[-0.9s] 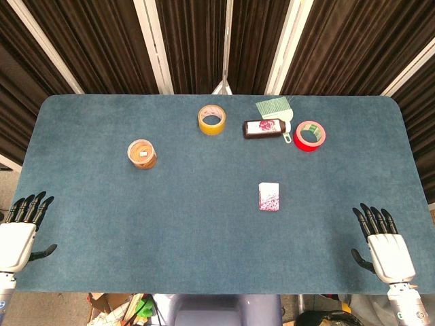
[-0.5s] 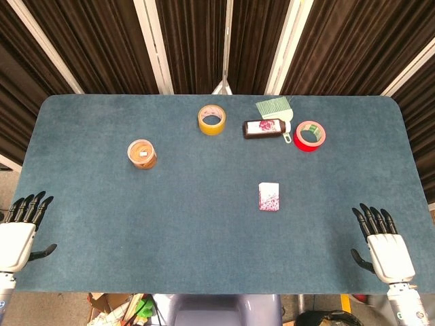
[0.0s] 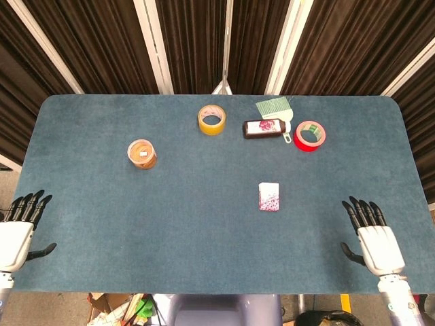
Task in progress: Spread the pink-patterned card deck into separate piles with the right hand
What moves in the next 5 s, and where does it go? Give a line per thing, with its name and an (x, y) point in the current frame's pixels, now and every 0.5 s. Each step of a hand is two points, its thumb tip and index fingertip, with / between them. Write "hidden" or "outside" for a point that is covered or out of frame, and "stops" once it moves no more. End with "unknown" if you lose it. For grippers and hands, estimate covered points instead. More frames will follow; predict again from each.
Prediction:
pink-patterned card pile: (269, 196) (269, 196) (269, 196) (269, 196) (269, 196) (269, 196) (269, 196) (268, 196) (279, 192) (292, 195) (293, 196)
right robot hand: (341, 243)/(343, 201) (296, 228)/(291, 188) (266, 218)/(260, 181) (264, 217)/(259, 181) (268, 213)/(265, 178) (270, 212)/(267, 178) (272, 211)/(269, 180) (270, 211)/(268, 180) (282, 208)/(280, 176) (297, 211)/(296, 179) (299, 212)/(298, 181)

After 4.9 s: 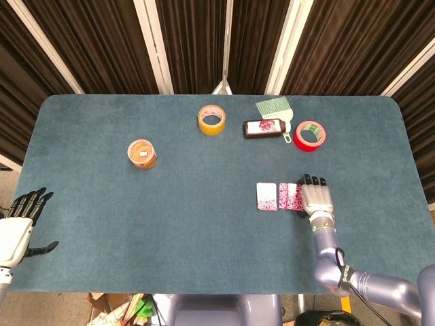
pink-patterned card pile: (266, 196) (266, 196) (266, 196) (266, 196) (266, 196) (266, 197) (269, 196) (282, 192) (316, 186) (322, 193) (320, 195)
right robot hand: (299, 213)/(298, 181) (296, 211)/(296, 178) (283, 213)/(281, 178) (272, 214)/(268, 179) (270, 212)/(265, 179) (269, 212)/(265, 181) (272, 211)/(269, 180) (285, 209)/(283, 176) (319, 204)/(320, 171) (324, 209)/(326, 177) (326, 211)/(327, 174)

